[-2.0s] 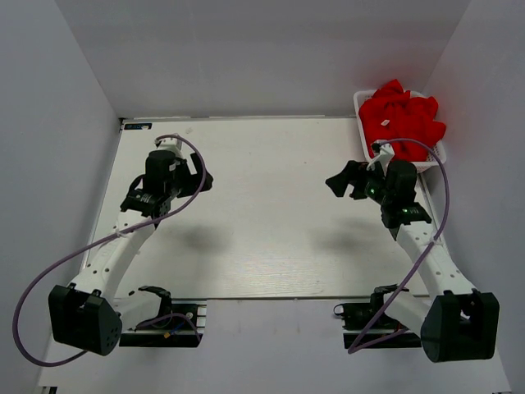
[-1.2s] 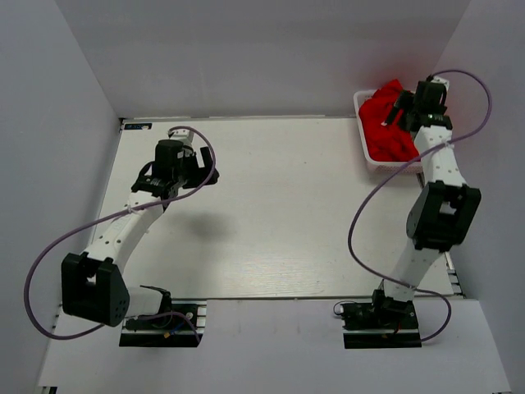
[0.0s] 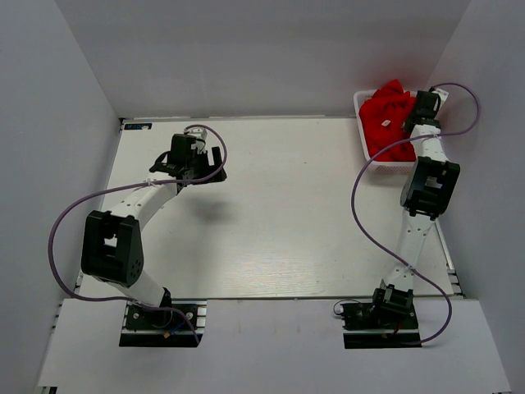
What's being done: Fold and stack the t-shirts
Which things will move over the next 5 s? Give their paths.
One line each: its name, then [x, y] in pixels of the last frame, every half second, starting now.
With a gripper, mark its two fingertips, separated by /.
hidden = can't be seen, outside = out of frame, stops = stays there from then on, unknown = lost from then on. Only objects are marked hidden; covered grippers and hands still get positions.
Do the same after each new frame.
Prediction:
red t-shirt: [406, 125] [410, 118] [425, 80] [399, 62] [303, 131] [275, 188] [274, 203] stops
robot's left gripper: [202, 178]/[225, 176] [204, 176]/[227, 174] [200, 167]/[223, 164] [186, 168]/[212, 164] [177, 179]/[203, 173] [178, 185]/[204, 179] [191, 190]/[216, 187] [216, 206]/[236, 206] [230, 217]/[248, 218] [247, 210]/[247, 210] [242, 208]/[242, 208]
robot's right gripper: [410, 127]/[416, 130] [421, 118]/[423, 119] [453, 48]/[457, 48] [428, 20]/[432, 20] [307, 90]/[309, 89] [267, 186]/[281, 181] [276, 174]/[297, 167] [290, 186]/[313, 182] [297, 187]/[320, 188] [298, 188]/[320, 191] [294, 189]/[311, 193]

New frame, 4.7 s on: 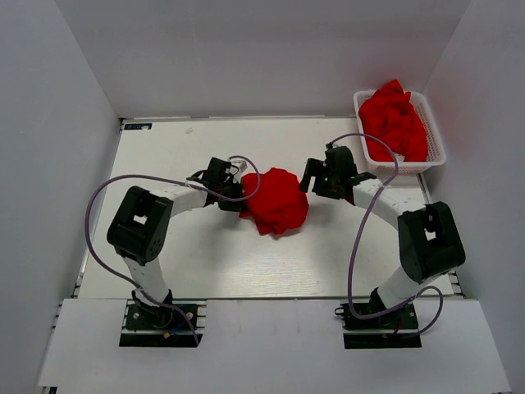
red t-shirt: [274, 203] [272, 203] [275, 190] [278, 164] [279, 141] [278, 158] [271, 166] [264, 174] stops
robot's left gripper: [245, 210]/[245, 210] [241, 208]/[241, 208] [237, 207]/[237, 207] [206, 144]/[206, 144] [152, 107]/[152, 107] [149, 111]/[149, 111] [201, 152]/[201, 152] [187, 144]/[209, 139] [176, 191]/[199, 181] [173, 238]/[196, 226] [181, 226]/[190, 221]
robot's right gripper: [299, 187]/[320, 192] [292, 191]/[301, 195] [299, 182]/[299, 182] [348, 125]/[348, 125] [394, 91]/[394, 91] [401, 95]/[401, 95] [323, 127]/[323, 127] [299, 123]/[321, 123] [314, 150]/[339, 152] [326, 194]/[349, 200] [326, 198]/[349, 205]

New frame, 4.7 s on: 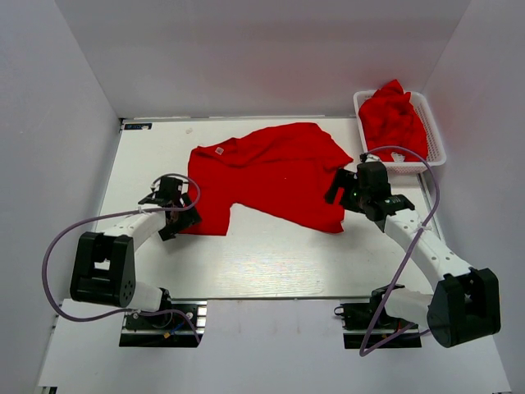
red t-shirt: [264, 174] [264, 174] [264, 174] [264, 174] [262, 171] [248, 165] [258, 178] [218, 195] [238, 201] [254, 208] [255, 201]
robot's left gripper: [175, 235]/[196, 224] [192, 222]/[192, 222] [194, 216]/[194, 216] [195, 218]/[195, 218] [189, 181]/[189, 181] [130, 103]/[130, 103] [65, 85]/[65, 85] outside [74, 29]/[74, 29] [192, 103]/[192, 103] [193, 109]/[214, 107]
robot's right gripper: [326, 196]/[349, 202] [327, 203]/[350, 211] [327, 223]/[348, 231] [332, 225]/[334, 226] [337, 189]/[337, 189] [362, 122]/[362, 122] [402, 114]/[402, 114] [437, 135]/[437, 135] [393, 110]/[393, 110] [329, 133]/[330, 133] [309, 131]/[330, 134]

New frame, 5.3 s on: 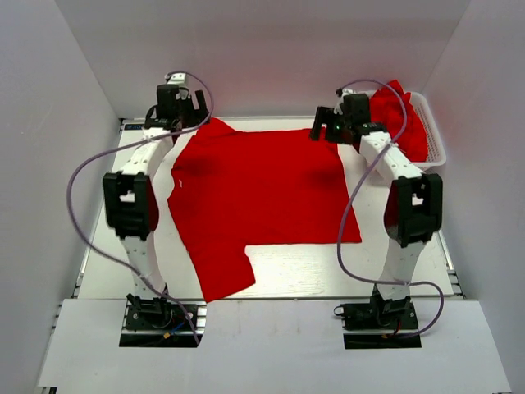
red t-shirt: [255, 195] [255, 195] [253, 192] [250, 183] stops
robot's left gripper: [186, 118]/[209, 115] [191, 181]/[213, 175] [187, 180]/[209, 174] [182, 158]/[203, 153] [182, 166]/[204, 160] [175, 236]/[199, 223] [182, 277]/[204, 263] [186, 283]/[202, 273] [197, 278]/[197, 278] [186, 264]/[205, 255] [182, 266]/[206, 253]
robot's right gripper: [310, 135]/[332, 138] [315, 184]/[337, 188] [313, 187]/[335, 190] [304, 173]/[325, 176] [309, 169]/[330, 172] [326, 197]/[349, 205] [328, 199]/[350, 208] [328, 201]/[351, 209] [330, 202]/[353, 210] [333, 207]/[356, 216] [333, 209]/[356, 217]

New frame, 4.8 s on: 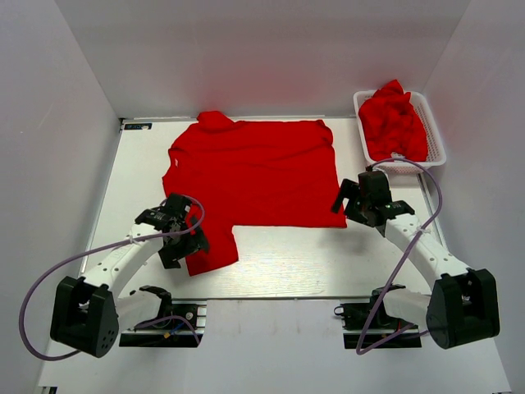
red t-shirt: [249, 181] [249, 181] [249, 181] [249, 181] [249, 181] [249, 181] [251, 180] [255, 173] [256, 165] [255, 161] [254, 158]
robot's left gripper: [181, 265]/[205, 253] [184, 272]/[203, 262] [199, 265]/[199, 265] [200, 259]/[200, 259] [199, 261]/[199, 261] [201, 255]/[201, 255] [207, 244]/[207, 244] [214, 191]/[214, 191] [209, 161]/[209, 161] [209, 139]/[209, 139] [202, 137]/[202, 137]
robot's right gripper: [333, 208]/[356, 216] [333, 211]/[357, 219] [333, 213]/[357, 221] [334, 222]/[357, 231] [330, 221]/[352, 231] [338, 223]/[338, 223] [341, 222]/[341, 222] [338, 207]/[338, 207] [338, 187]/[338, 187] [338, 173]/[338, 173] [342, 167]/[342, 167]

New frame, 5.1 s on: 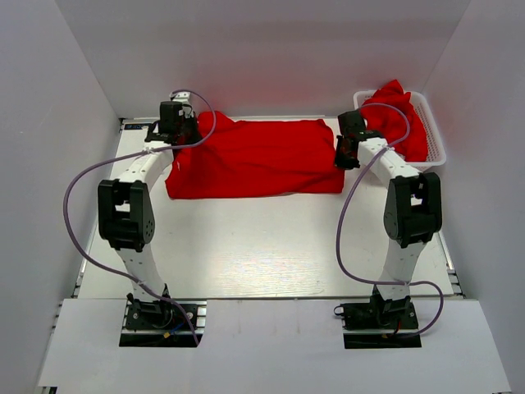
red t-shirt: [254, 158] [253, 157] [253, 157] [253, 157] [253, 157] [252, 173] [250, 200] [250, 203] stops
robot's left gripper: [201, 137]/[201, 137] [199, 127]/[199, 127] [194, 129]/[214, 126] [185, 128]/[207, 124] [194, 176]/[214, 170] [190, 198]/[210, 189] [180, 244]/[202, 232] [194, 185]/[215, 185] [200, 185]/[218, 191] [209, 189]/[224, 196] [218, 192]/[218, 192]
robot's right gripper: [342, 168]/[342, 168] [339, 166]/[339, 166] [328, 158]/[349, 162] [325, 152]/[349, 155] [309, 172]/[330, 174] [310, 189]/[331, 192] [317, 229]/[339, 234] [315, 205]/[337, 205] [314, 209]/[336, 209] stops

